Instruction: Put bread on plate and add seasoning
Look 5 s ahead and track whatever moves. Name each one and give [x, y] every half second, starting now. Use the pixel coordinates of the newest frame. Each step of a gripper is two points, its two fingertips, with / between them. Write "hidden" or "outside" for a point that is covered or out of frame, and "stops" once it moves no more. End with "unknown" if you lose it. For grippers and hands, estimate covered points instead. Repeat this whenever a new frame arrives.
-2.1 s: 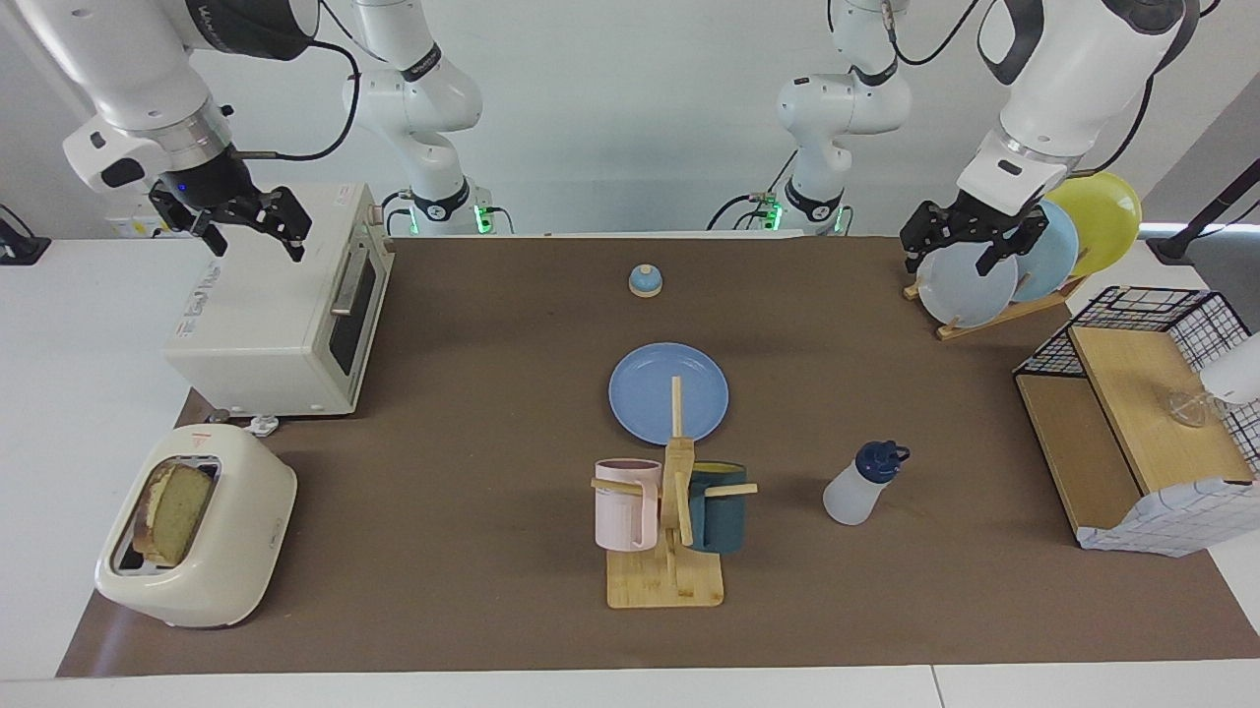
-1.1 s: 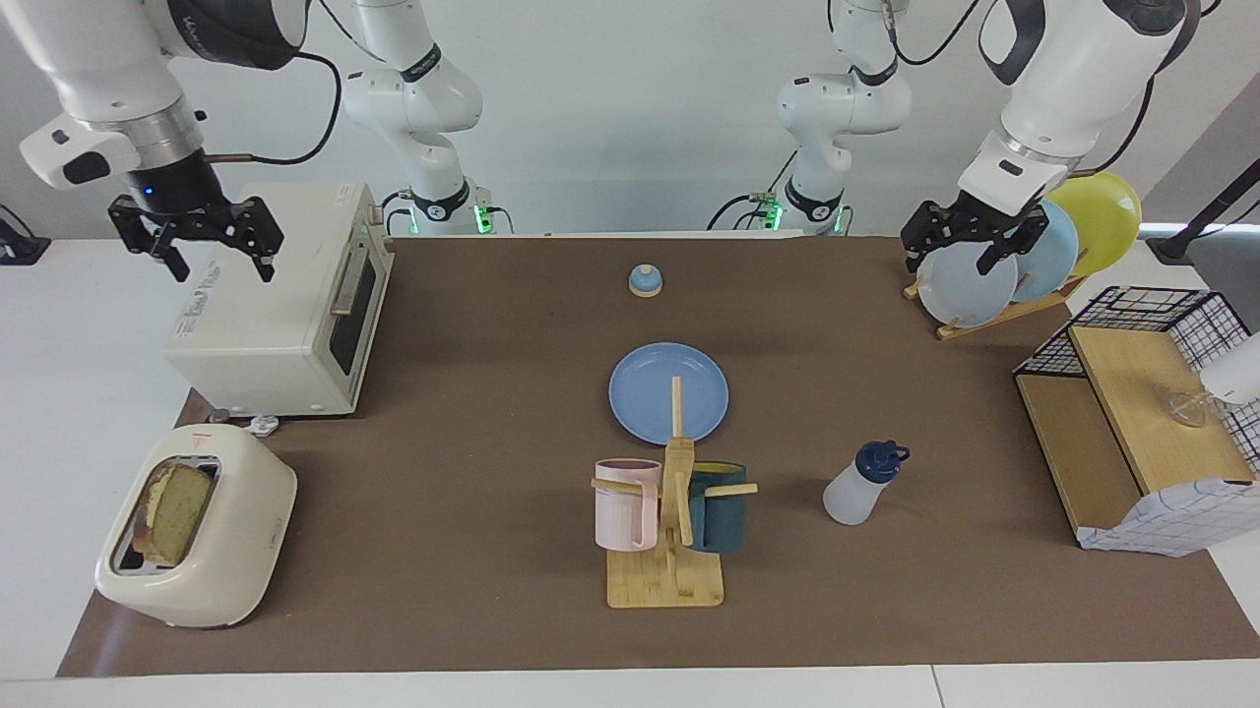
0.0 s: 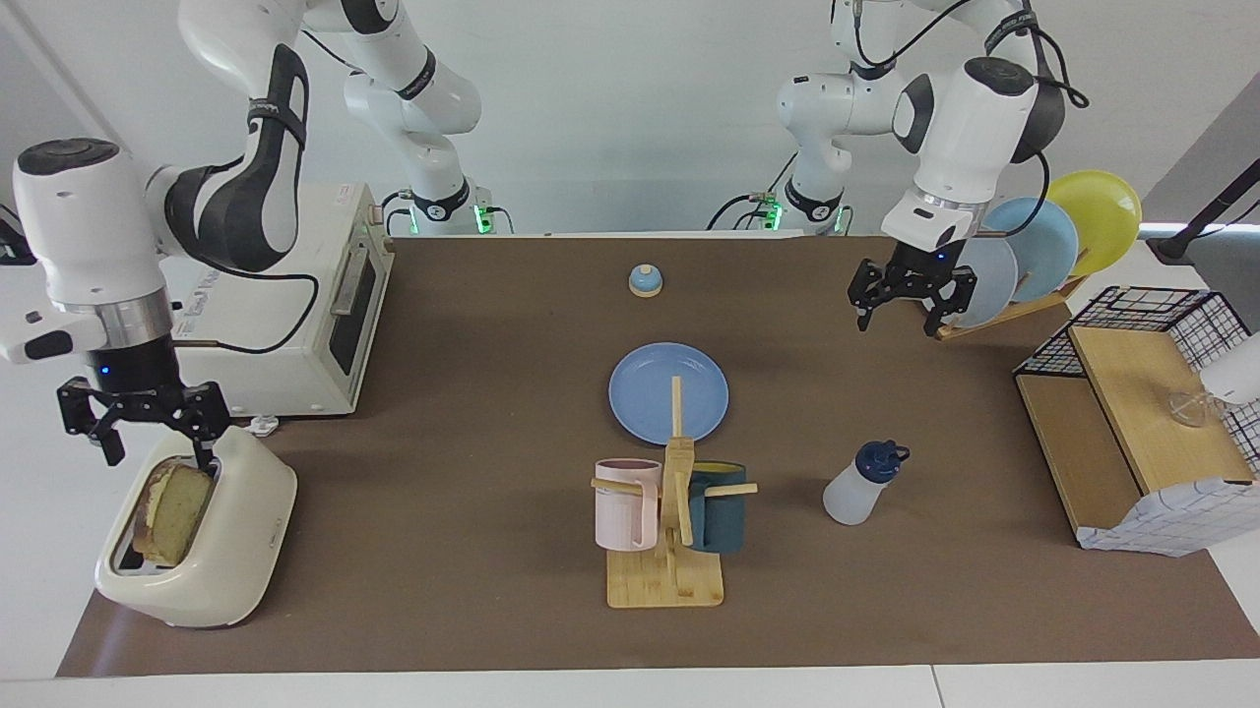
slice of bread: [173, 515] [175, 515] [258, 468] [409, 392] [577, 364] [660, 369] [684, 375] [688, 383] [688, 385] [681, 389] [668, 394]
robot's left gripper: [854, 348]/[914, 352] [829, 391]/[886, 396] [815, 408]/[871, 415] [794, 412]/[850, 421] [806, 425]/[862, 433] [814, 440]/[870, 446] [829, 455]/[887, 459] [828, 468]/[885, 467] [826, 481]/[883, 478] [827, 491]/[885, 489] [827, 495]/[885, 493]
robot's right gripper: [125, 477]/[205, 479] [158, 490]/[180, 491] [193, 453]/[201, 453] [381, 355]/[388, 355] [589, 326]/[594, 326] [661, 340]/[666, 340] [680, 344]/[685, 344] [686, 351]/[691, 351] [682, 355]/[687, 354] [659, 368]/[664, 367] [640, 377]/[644, 377]

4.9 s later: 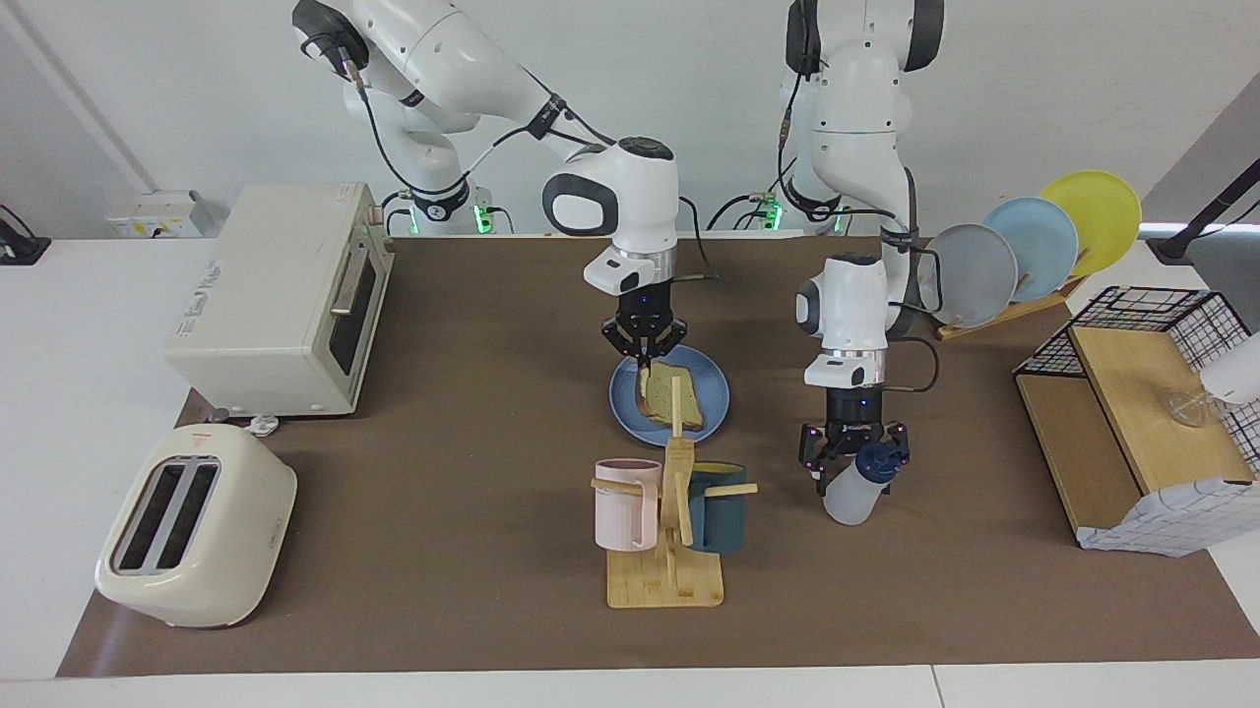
seasoning bottle with blue cap: [860, 486] [860, 486] [860, 486] [860, 486] [873, 489] [885, 493] [876, 459] [826, 387] [765, 320] [748, 281] [733, 255]
robot's left gripper: [827, 495]/[885, 493] [833, 497]/[890, 494] [833, 499]/[889, 494] [836, 501]/[886, 496] [853, 511]/[886, 507] [868, 517]/[898, 514] [856, 473]/[890, 477] [808, 391]/[837, 408] [759, 315]/[772, 339] [729, 257]/[738, 281] [715, 240]/[724, 264]
robot's right gripper: [643, 376]/[647, 376] [624, 376]/[655, 377] [611, 355]/[668, 357] [480, 349]/[545, 352] [270, 266]/[341, 269] [263, 255]/[333, 259] [250, 255]/[319, 258] [285, 258]/[355, 254] [460, 238]/[525, 230] [604, 229]/[664, 218] [658, 205]/[710, 195]

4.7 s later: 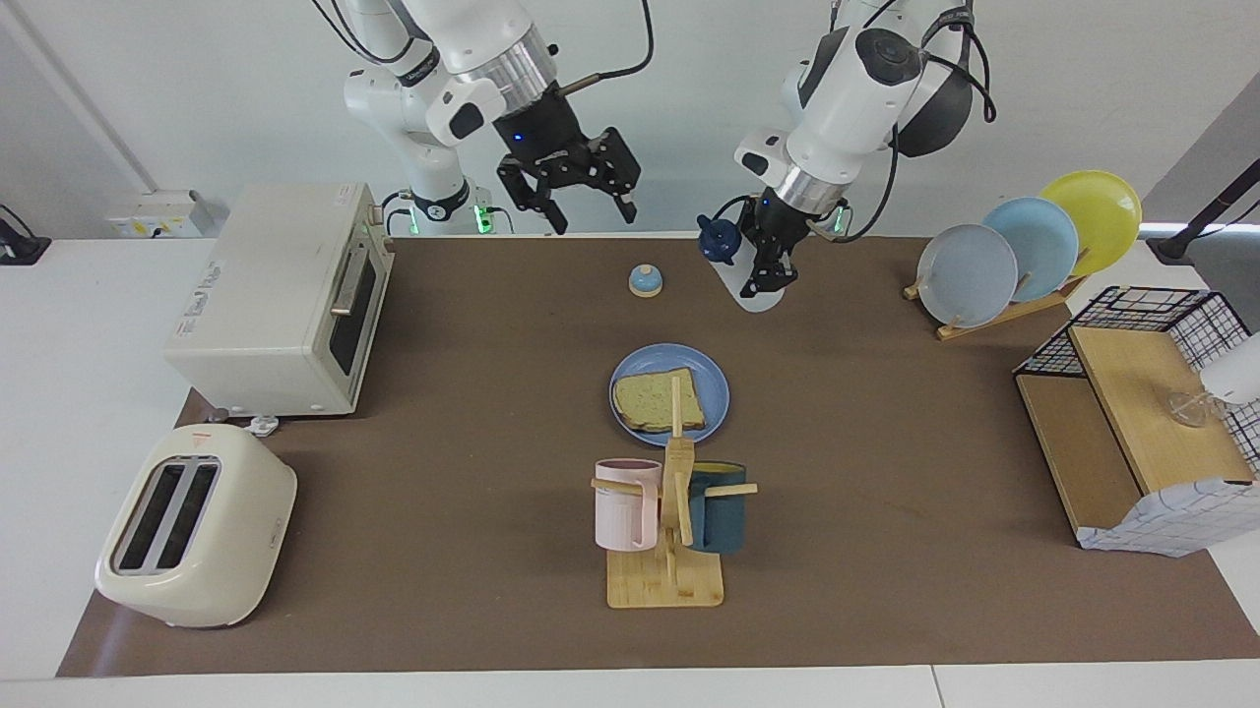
seasoning bottle with blue cap: [742, 267] [727, 248] [719, 236] stops
robot's right gripper: [630, 224]/[685, 212] [659, 202]/[706, 195] [659, 194]/[701, 188] [659, 187]/[697, 182] [661, 187]/[696, 182] [665, 191]/[696, 187] [670, 191]/[691, 188] [673, 192]/[693, 189] [677, 197]/[692, 195] stops

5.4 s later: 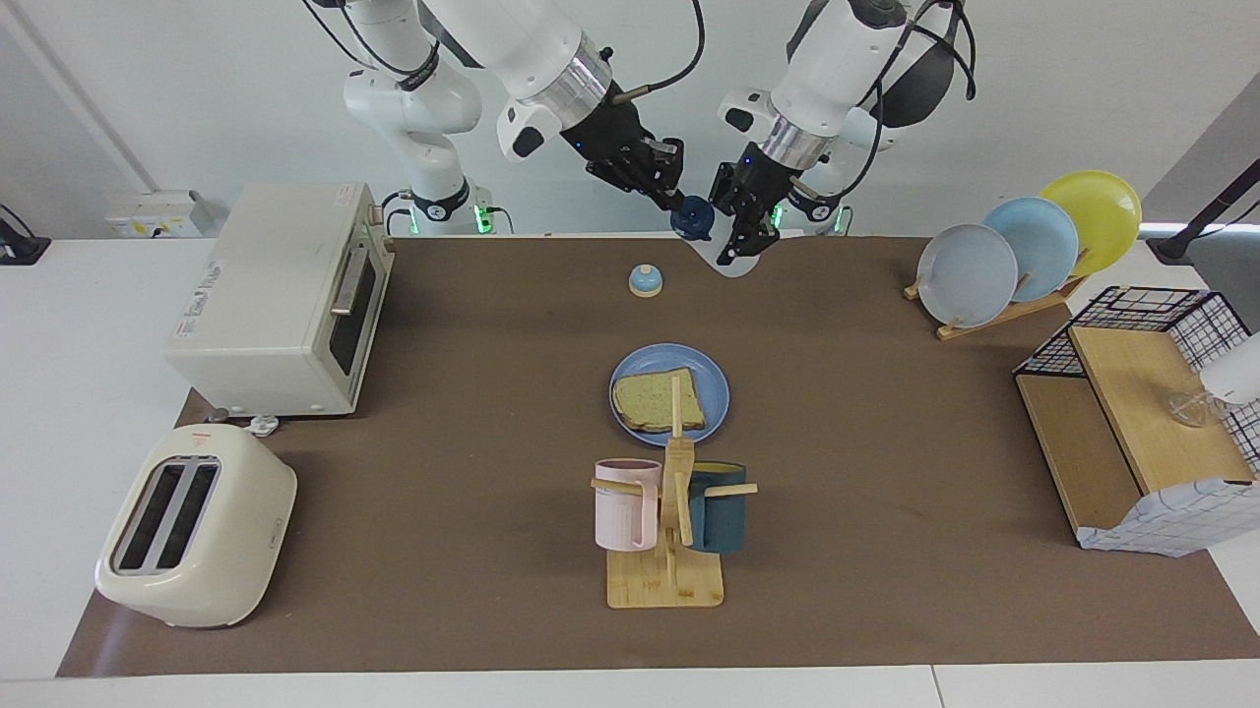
seasoning bottle with blue cap: [717, 236] [715, 237] [718, 240] [733, 252] [739, 274] [733, 300] [725, 323] [718, 345] [742, 366] [789, 381] [745, 362]
robot's left gripper: [712, 240]/[724, 263] [710, 240]/[721, 263] [712, 242]/[723, 265] [742, 258]/[752, 279] [748, 278]/[754, 297] [747, 310]/[747, 326] [751, 327]/[748, 342] [731, 357]/[725, 373] [764, 365]/[758, 381] [826, 383]/[824, 400] [766, 366]/[761, 382]
robot's right gripper: [669, 207]/[678, 206] [656, 212]/[663, 212] [574, 245]/[623, 241] [349, 279]/[416, 281] [255, 272]/[318, 278] [246, 260]/[310, 268] [238, 250]/[302, 258] stops

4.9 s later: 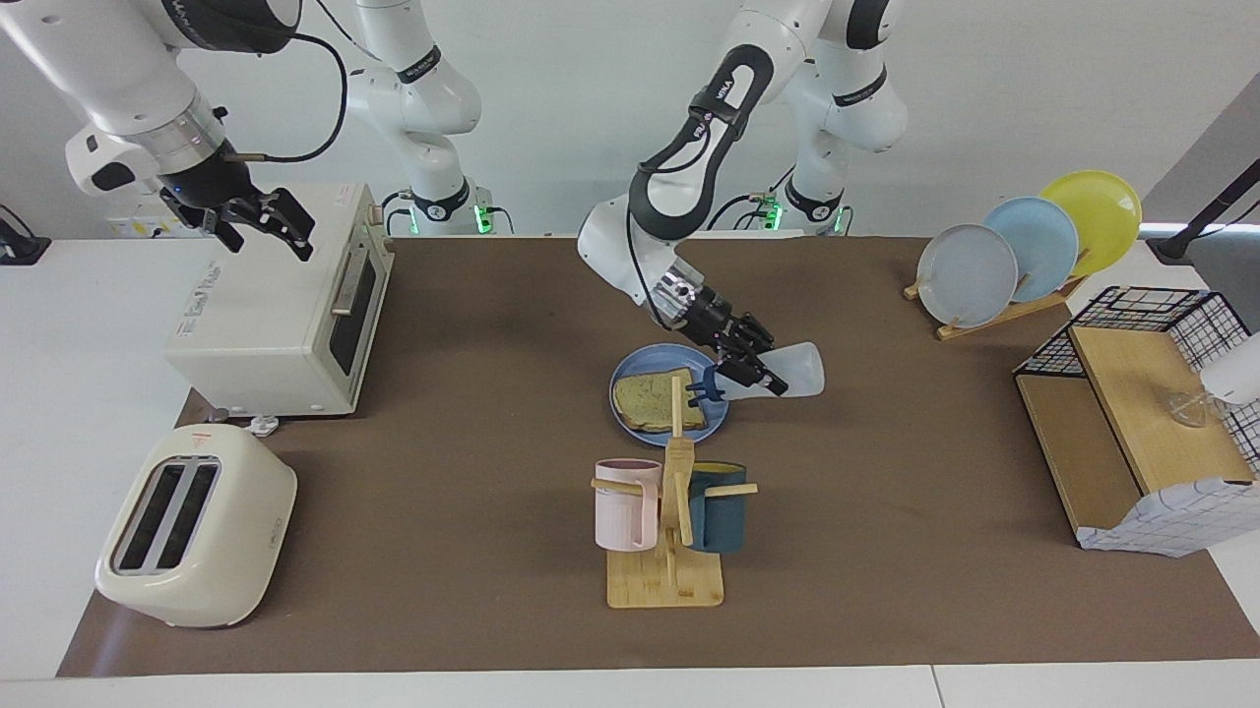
seasoning bottle with blue cap: [764, 374] [679, 322] [739, 356] [801, 397] [726, 364] [710, 348] [771, 350] [816, 362] [845, 391] [850, 403] [840, 403]
robot's left gripper: [791, 375]/[787, 391] [703, 324]/[694, 338] [762, 354]/[759, 370] [829, 398]/[830, 416] [746, 361]/[740, 377] [729, 351]/[729, 364] [790, 345]/[803, 358] [821, 364]/[845, 377] [832, 401]/[864, 411] [832, 416]/[865, 421] [819, 422]/[849, 427]

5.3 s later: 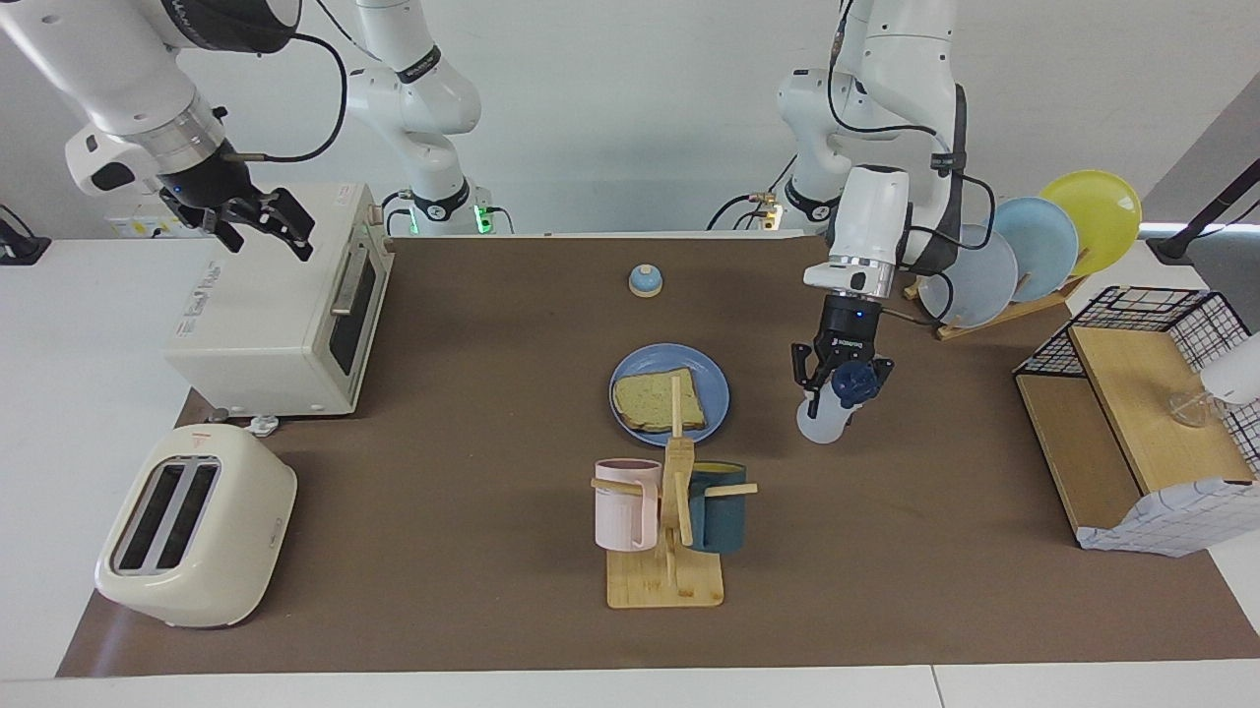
seasoning bottle with blue cap: [835, 403] [832, 416] [816, 432] stops
robot's left gripper: [819, 427]/[848, 432] [808, 440]/[837, 445] [800, 447]/[827, 452] [799, 448]/[824, 453] [789, 443]/[835, 452] [789, 443]/[835, 452] [787, 432]/[837, 441] [785, 400]/[840, 411] [751, 367]/[804, 383] [711, 350]/[763, 370] [704, 351]/[760, 370]

